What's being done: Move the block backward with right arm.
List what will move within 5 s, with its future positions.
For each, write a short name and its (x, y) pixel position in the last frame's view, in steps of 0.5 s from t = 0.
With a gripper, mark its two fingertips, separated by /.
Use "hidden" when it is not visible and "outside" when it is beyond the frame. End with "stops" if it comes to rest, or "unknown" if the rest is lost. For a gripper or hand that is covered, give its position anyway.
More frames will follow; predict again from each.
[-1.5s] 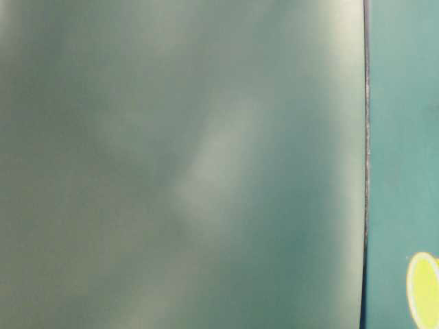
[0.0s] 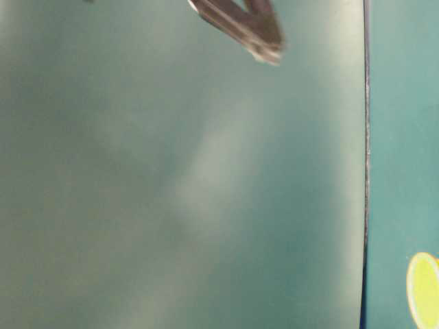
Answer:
orange block: hidden hidden hidden hidden hidden (303, 101) (273, 114) (264, 108) stops
black gripper: (278, 64)/(262, 60) (427, 66)/(403, 72) outside outside outside (305, 107)/(298, 108) (275, 121)/(270, 116) (265, 116)/(261, 111) stops

